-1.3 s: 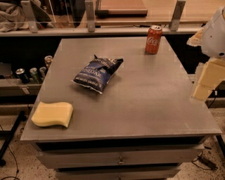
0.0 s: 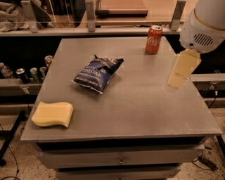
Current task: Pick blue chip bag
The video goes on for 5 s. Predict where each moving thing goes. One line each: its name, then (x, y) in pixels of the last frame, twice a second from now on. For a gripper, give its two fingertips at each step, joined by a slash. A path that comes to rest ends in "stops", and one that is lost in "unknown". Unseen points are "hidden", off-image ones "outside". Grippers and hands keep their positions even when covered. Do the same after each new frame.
robot gripper: (171, 90)/(183, 41) (166, 88)/(183, 43) (162, 85)/(183, 44) (139, 76)/(166, 44) (115, 71)/(148, 46) (101, 71)/(141, 50) (92, 69)/(137, 52) (86, 66)/(133, 52) (79, 65)/(127, 53) (77, 69)/(122, 57) (79, 75)/(118, 64)

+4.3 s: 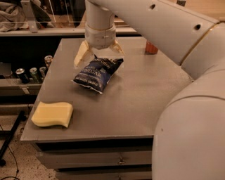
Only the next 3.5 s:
blue chip bag: (98, 74) (97, 74) (98, 74) (99, 72) (101, 71) (103, 62) (105, 53) (106, 47)
robot gripper: (76, 67)/(123, 55) (78, 73)/(120, 62) (83, 74)/(118, 65) (89, 72)/(116, 65) (95, 71)/(115, 65) (97, 63)/(117, 56) (99, 54)/(119, 47) (101, 49)/(121, 41)

